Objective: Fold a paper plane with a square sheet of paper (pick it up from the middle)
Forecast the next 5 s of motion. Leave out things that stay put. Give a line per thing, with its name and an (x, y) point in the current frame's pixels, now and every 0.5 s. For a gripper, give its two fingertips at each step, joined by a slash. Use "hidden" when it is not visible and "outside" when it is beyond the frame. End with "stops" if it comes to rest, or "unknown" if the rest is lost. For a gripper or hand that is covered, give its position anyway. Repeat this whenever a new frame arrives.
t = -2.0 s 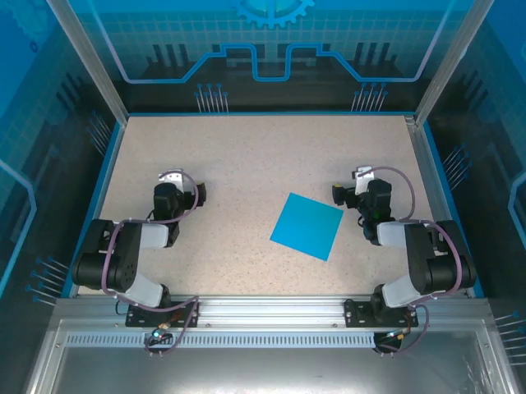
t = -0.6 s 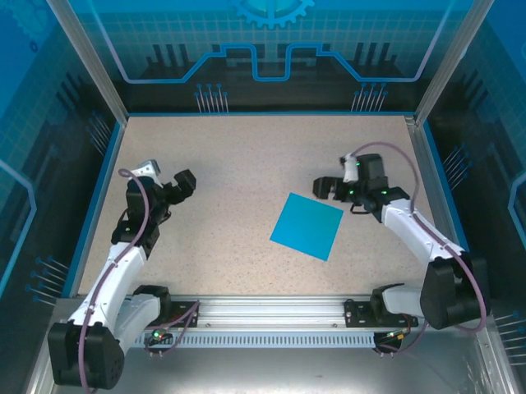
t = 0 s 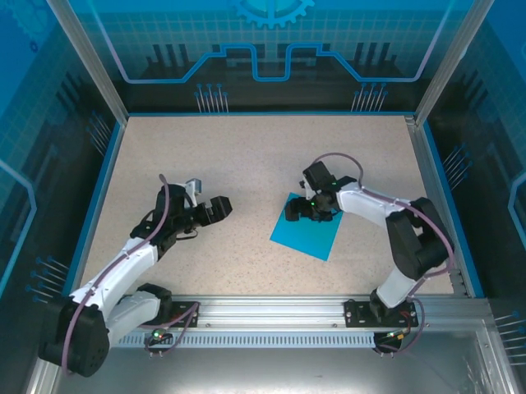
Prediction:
blue square paper sheet: (307, 226) (291, 222) (285, 223) (281, 226) stops
robot's left gripper: (209, 212)/(230, 205) (205, 217)/(226, 210) (202, 217)/(224, 210) (196, 215)/(218, 208) (193, 216)/(216, 210) (194, 219)/(217, 212) (197, 217)/(219, 209) (206, 217)/(227, 208) stops
robot's right gripper: (290, 217)/(312, 217) (269, 221)/(287, 215) (260, 226)/(275, 215) (254, 210)/(272, 205) (248, 220)/(262, 211) (265, 212)/(283, 205) (272, 221)/(292, 217) (271, 216)/(298, 211) (265, 221)/(293, 215) (265, 225)/(293, 219) (264, 227)/(291, 221)

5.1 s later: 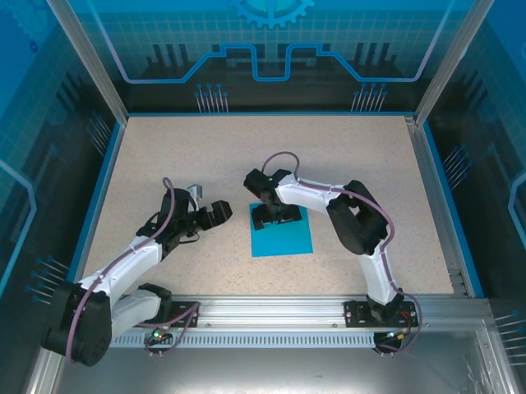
blue square paper sheet: (280, 227) (280, 227) (280, 227) (280, 227) (280, 228) (279, 228) (279, 226) (279, 228) (280, 228) (278, 228) (263, 217)
robot's right gripper: (264, 227)/(291, 221) (263, 222)/(291, 216) (267, 230)/(295, 227) (268, 230)/(291, 227) (263, 225)/(291, 222) (264, 226)/(291, 223) (266, 226)/(290, 223) (264, 222)/(292, 219) (268, 231)/(294, 228) (272, 230)/(288, 227) (260, 215)/(269, 216)

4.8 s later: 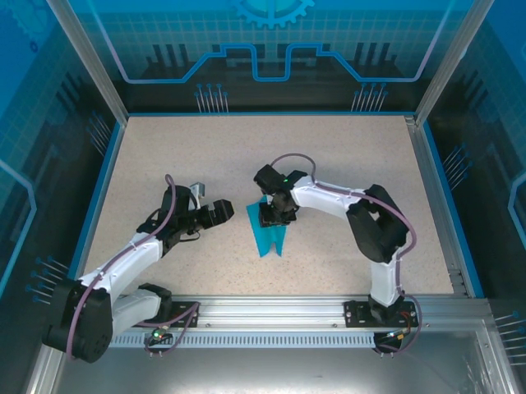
blue square paper sheet: (268, 223) (260, 212) (268, 221) (272, 220) (275, 221) (275, 220) (277, 222) (281, 223) (279, 222) stops
robot's left gripper: (211, 217)/(231, 209) (225, 212)/(243, 202) (249, 221)/(265, 208) (257, 222)/(268, 213) (269, 220)/(271, 218) (269, 223)/(272, 220) (261, 223)/(269, 217) (251, 222)/(262, 215) (257, 222)/(269, 214) (258, 224)/(269, 214) (265, 216)/(272, 208)
robot's right gripper: (266, 225)/(275, 224) (259, 209)/(266, 214) (267, 216)/(278, 224) (277, 217)/(288, 225) (277, 218)/(289, 225) (272, 215)/(283, 220) (276, 218)/(283, 222) (287, 217)/(295, 223) (278, 208)/(286, 214) (279, 214)/(287, 220) (278, 216)/(286, 221)

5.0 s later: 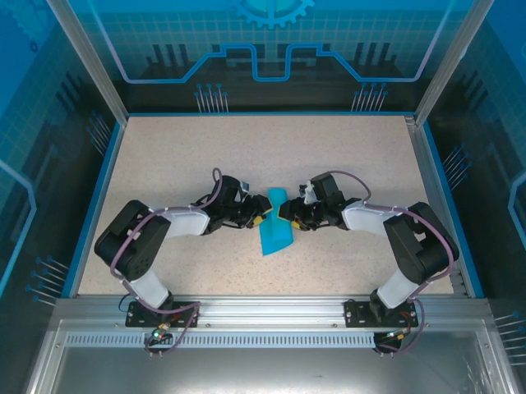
blue square paper sheet: (276, 222) (275, 222) (272, 226) (268, 227) (265, 226) (264, 224) (268, 221) (275, 220) stops
robot's left gripper: (265, 216)/(272, 208) (272, 213)/(272, 213) (266, 219)/(266, 219) (259, 221)/(260, 220) (254, 216)/(255, 215) (253, 215)/(255, 214) (250, 216)/(257, 211) (249, 214)/(257, 208) (262, 216)/(271, 210) (267, 219)/(276, 212) (269, 221)/(274, 217)
robot's right gripper: (278, 216)/(286, 221) (278, 215)/(288, 222) (276, 216)/(287, 223) (269, 224)/(281, 229) (266, 221)/(280, 229) (262, 222)/(274, 229) (264, 221)/(273, 225) (279, 212)/(287, 216) (279, 217)/(287, 222) stops

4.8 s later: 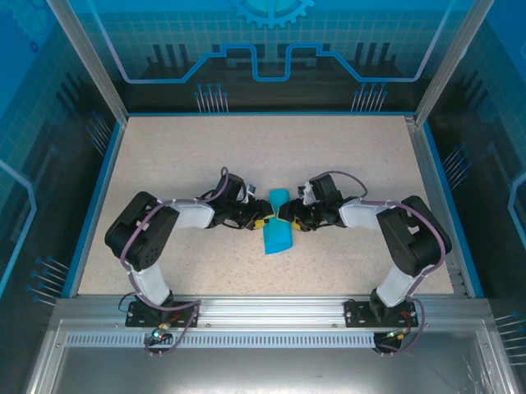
robot's left gripper: (268, 221)/(274, 215) (271, 220)/(272, 219) (268, 221)/(268, 221) (264, 225)/(264, 225) (263, 227)/(263, 227) (263, 226)/(263, 225) (261, 226)/(265, 224) (245, 218)/(255, 213) (243, 220)/(252, 215) stops
robot's right gripper: (278, 217)/(287, 223) (278, 217)/(287, 223) (281, 220)/(292, 227) (284, 223)/(295, 227) (278, 224)/(290, 227) (277, 220)/(292, 224) (281, 226)/(293, 229) (282, 228)/(296, 231) (279, 228)/(296, 231) stops

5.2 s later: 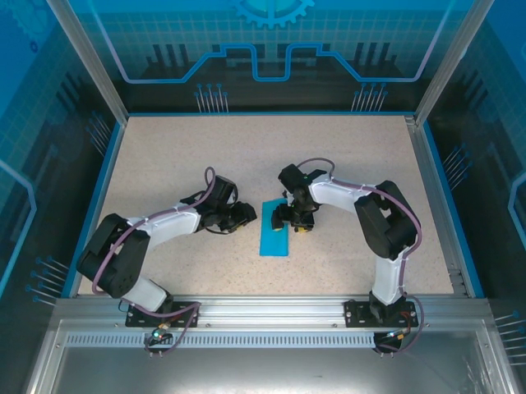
robot's left gripper: (245, 223)/(254, 219) (258, 224)/(260, 223) (257, 225)/(259, 224) (256, 225)/(258, 224) (255, 225)/(257, 224) (264, 221)/(264, 221) (267, 225)/(268, 225) stops
robot's right gripper: (278, 230)/(296, 231) (279, 230)/(296, 231) (279, 230)/(296, 231) (279, 230)/(296, 231) (278, 230)/(296, 231) (278, 230)/(296, 231) (278, 230)/(296, 231) (279, 222)/(297, 225) (278, 217)/(280, 218) (276, 216)/(278, 216) (280, 227)/(282, 228)

